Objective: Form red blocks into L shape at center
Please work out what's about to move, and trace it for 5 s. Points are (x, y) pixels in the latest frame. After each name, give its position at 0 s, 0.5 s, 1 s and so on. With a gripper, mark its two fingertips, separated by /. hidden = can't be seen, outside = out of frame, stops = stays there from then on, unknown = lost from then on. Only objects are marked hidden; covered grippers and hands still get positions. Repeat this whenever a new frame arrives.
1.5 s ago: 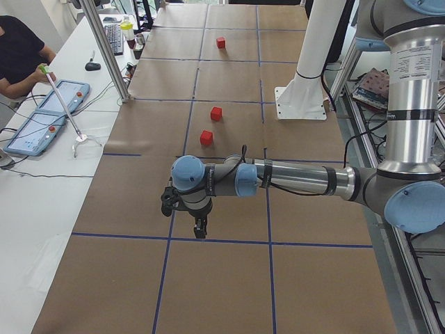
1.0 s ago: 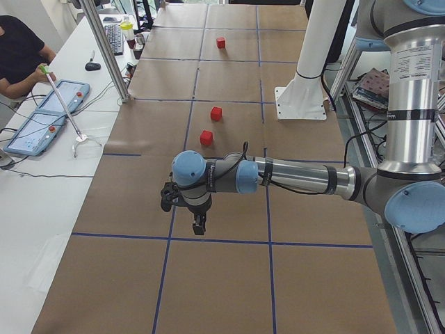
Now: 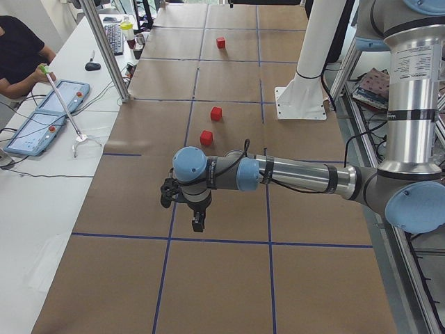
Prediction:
red cube: (220, 43) (220, 43) (220, 43) (220, 43) (220, 43) (220, 43) (220, 43) (220, 45) (218, 49) (220, 61) (223, 75)
robot's right gripper: (233, 11)/(231, 5) (233, 21)/(230, 17) (232, 31)/(228, 26) (229, 36)/(225, 31) (228, 42)/(224, 36) (225, 46)/(221, 40) (224, 48)/(221, 42) (222, 48)/(220, 44) (218, 50)/(216, 46) (222, 66)/(221, 62) (225, 81)/(225, 76)

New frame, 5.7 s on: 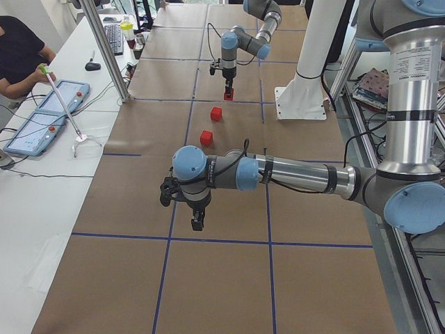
robot's left gripper: (201, 225)/(204, 201) (201, 225)/(204, 200) (200, 224)/(204, 200) (200, 223)/(204, 199) (200, 223)/(204, 199) (201, 223)/(204, 199) (199, 223)/(204, 198) (197, 208)/(204, 186) (195, 174)/(204, 156) (201, 138)/(209, 122) (213, 121)/(220, 107)
robot's right gripper: (228, 99)/(229, 94) (231, 102)/(232, 96) (233, 103)/(233, 97) (233, 103)/(234, 97) (233, 103)/(234, 98) (233, 104)/(234, 95) (232, 98)/(233, 90) (228, 78)/(230, 71) (229, 64)/(230, 58) (228, 59)/(229, 53) (228, 57)/(229, 51)

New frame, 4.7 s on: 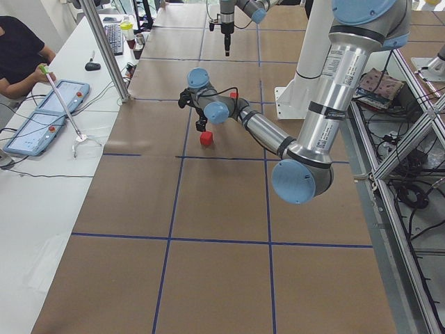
red cube: hidden hidden hidden (216, 113) (217, 108) (217, 104) (219, 100) (221, 99) (224, 98) stops
robot's left gripper: (205, 130)/(212, 115) (216, 118)/(222, 105) (215, 115)/(220, 103) (214, 118)/(219, 107) (214, 118)/(219, 109) (213, 108)/(216, 102) (220, 102)/(222, 96) (225, 101)/(226, 95) stops

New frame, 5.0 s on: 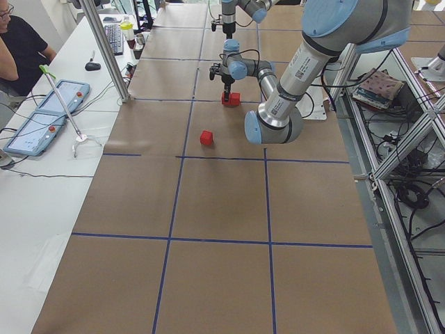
robot's left gripper: (226, 102)/(227, 96) (227, 102)/(228, 97) (227, 102)/(228, 96) (227, 102)/(228, 96) (227, 102)/(228, 92) (224, 99)/(225, 89) (212, 108)/(216, 97) (200, 126)/(208, 114) (201, 136)/(207, 124) (201, 143)/(207, 130) (201, 144)/(207, 131)

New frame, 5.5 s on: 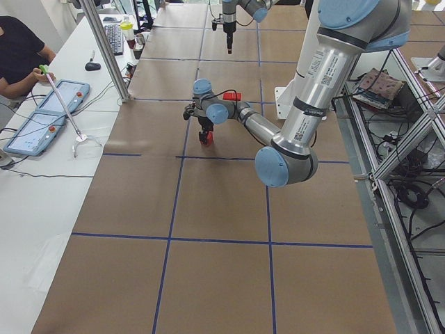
red cube: (207, 138) (202, 128) (206, 118) (214, 107) (218, 106) (221, 105) (224, 104) (225, 104) stops
robot's left gripper: (205, 144)/(211, 132) (203, 136)/(207, 129) (201, 122)/(201, 115) (217, 112)/(212, 106) (227, 107)/(218, 104) (227, 105)/(218, 104) (229, 106)/(220, 105) stops

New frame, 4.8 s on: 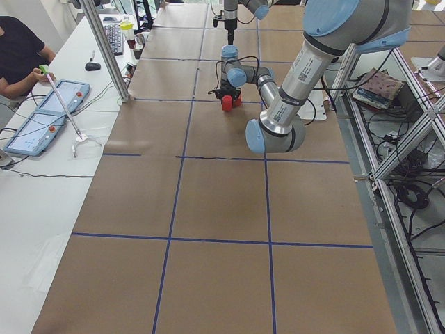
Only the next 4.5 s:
robot's left gripper: (232, 105)/(223, 104) (233, 105)/(224, 104) (236, 104)/(221, 103) (235, 98)/(220, 96) (232, 91)/(216, 87) (229, 102)/(215, 93) (218, 127)/(210, 113) (206, 164)/(205, 146) (194, 210)/(199, 188) (193, 226)/(199, 203)
robot's right gripper: (231, 54)/(232, 47) (231, 54)/(232, 47) (231, 54)/(232, 47) (231, 54)/(232, 47) (227, 47)/(228, 41) (226, 33)/(227, 27) (228, 19)/(228, 13) (228, 11)/(227, 6) stops

